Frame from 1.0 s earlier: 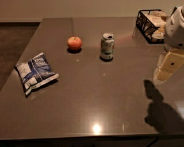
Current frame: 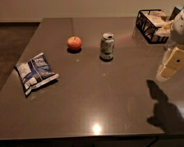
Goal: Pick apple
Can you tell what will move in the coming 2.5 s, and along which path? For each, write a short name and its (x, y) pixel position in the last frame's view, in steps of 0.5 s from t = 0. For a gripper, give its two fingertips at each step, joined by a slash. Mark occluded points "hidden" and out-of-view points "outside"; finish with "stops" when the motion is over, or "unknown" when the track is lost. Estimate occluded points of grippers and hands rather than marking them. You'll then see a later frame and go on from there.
robot gripper: (160, 79)/(156, 33) (163, 76)/(161, 32) (164, 76)/(162, 32) (167, 69)/(165, 24) (170, 37)/(169, 8) (169, 11)/(170, 0)

